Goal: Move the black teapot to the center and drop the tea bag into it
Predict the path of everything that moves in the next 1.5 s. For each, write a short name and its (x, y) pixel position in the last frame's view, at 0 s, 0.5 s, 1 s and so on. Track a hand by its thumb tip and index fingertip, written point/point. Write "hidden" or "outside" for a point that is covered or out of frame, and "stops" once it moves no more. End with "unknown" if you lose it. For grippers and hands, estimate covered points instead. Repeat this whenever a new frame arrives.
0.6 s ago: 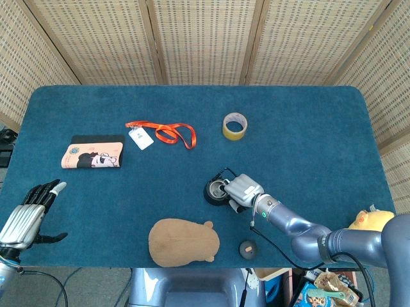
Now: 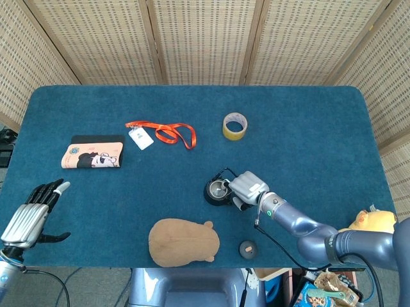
left robot hand: (70, 233)/(69, 183) (69, 232)/(68, 182) (68, 227)/(63, 177) (62, 225)/(52, 175)
right robot hand: (233, 198)/(225, 183) (235, 197)/(225, 182) (255, 184)/(244, 166) (283, 180)/(276, 158)

